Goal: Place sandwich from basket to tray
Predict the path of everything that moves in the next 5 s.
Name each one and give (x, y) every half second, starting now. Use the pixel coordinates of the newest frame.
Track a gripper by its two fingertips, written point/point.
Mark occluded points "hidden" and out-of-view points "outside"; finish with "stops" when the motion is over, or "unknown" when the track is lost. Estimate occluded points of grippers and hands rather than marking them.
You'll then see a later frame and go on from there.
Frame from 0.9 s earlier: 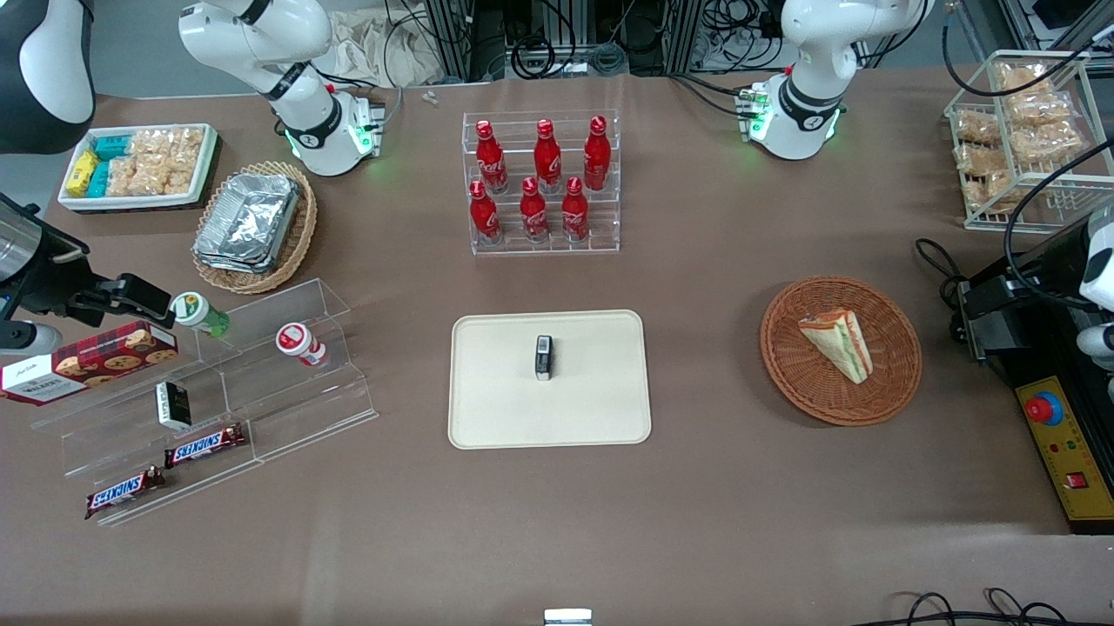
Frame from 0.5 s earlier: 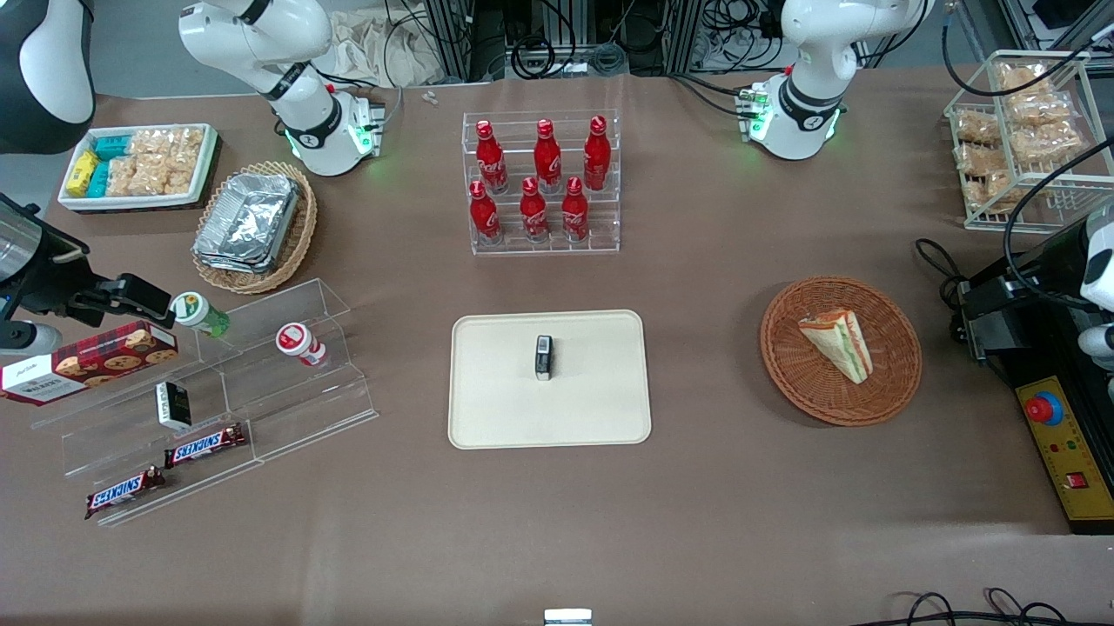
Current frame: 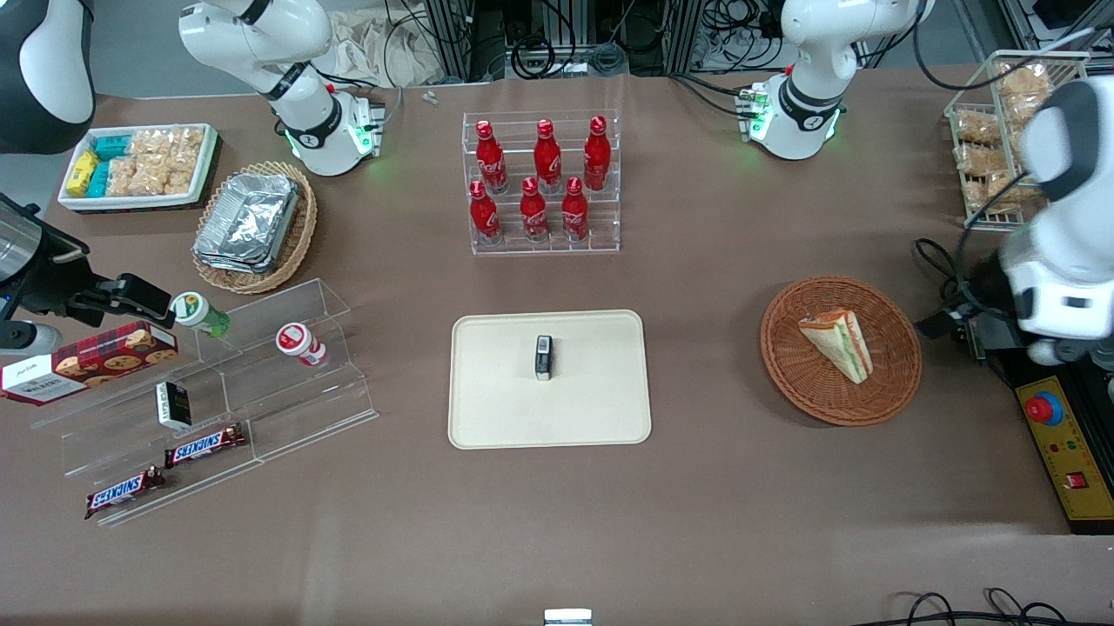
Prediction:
triangular sandwich: (839, 343) (839, 343) (839, 343) (839, 343) (839, 343) (853, 343) (890, 328) (802, 334) (663, 361) (616, 374) (613, 376)
gripper: (920, 331)/(963, 295) (867, 327)/(902, 294) (844, 341)/(876, 311) (827, 348)/(859, 319) (821, 344)/(850, 318) (833, 343)/(843, 333) (892, 317)/(901, 313) (811, 304)/(823, 302) (650, 335)/(661, 334) (607, 354)/(617, 353) (606, 357)/(614, 357)

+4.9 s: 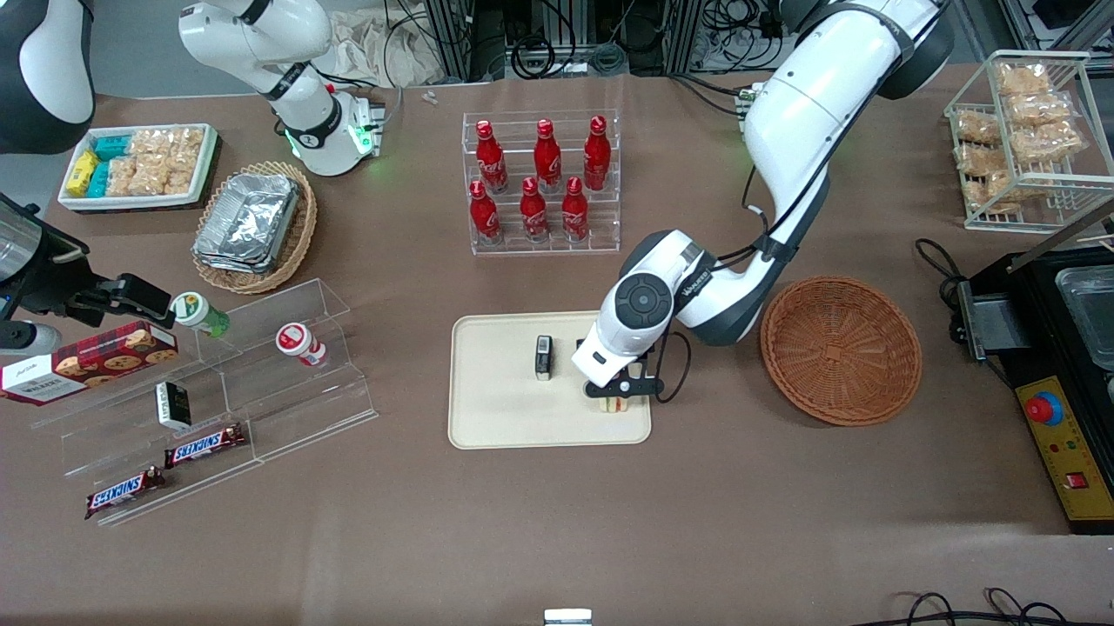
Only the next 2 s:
gripper: (605, 357)/(613, 357) (600, 362)/(629, 360) (689, 358)/(744, 342) (843, 325)/(905, 312) (904, 283)/(969, 272)

